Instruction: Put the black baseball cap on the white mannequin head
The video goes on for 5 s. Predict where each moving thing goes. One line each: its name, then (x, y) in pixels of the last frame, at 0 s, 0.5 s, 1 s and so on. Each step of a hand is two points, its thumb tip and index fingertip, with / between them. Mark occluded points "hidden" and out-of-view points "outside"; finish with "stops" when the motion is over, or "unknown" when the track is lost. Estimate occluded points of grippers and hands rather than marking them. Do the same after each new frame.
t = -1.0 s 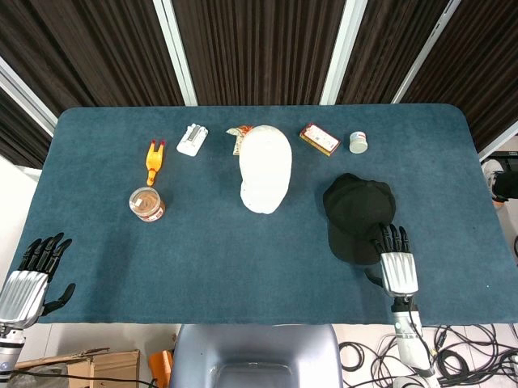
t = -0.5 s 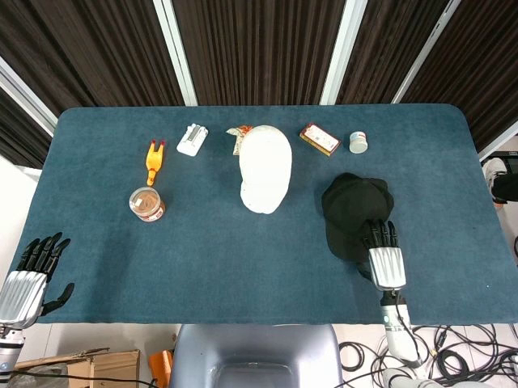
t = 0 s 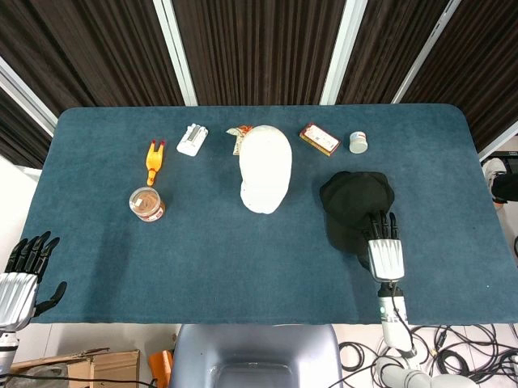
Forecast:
black baseball cap: (356, 210) (359, 189) (361, 177) (364, 167) (384, 141) (360, 104) (310, 104) (282, 132) (272, 155) (271, 168) (271, 172)
right robot hand: (359, 254)/(372, 213) (364, 230)/(376, 196) (369, 214)/(380, 193) (374, 201)/(382, 188) (393, 174)/(398, 164) (363, 145)/(364, 135) (310, 150)/(304, 140) (283, 178)/(274, 170) (276, 202)/(265, 198) (279, 214)/(268, 211) (283, 217)/(269, 205)

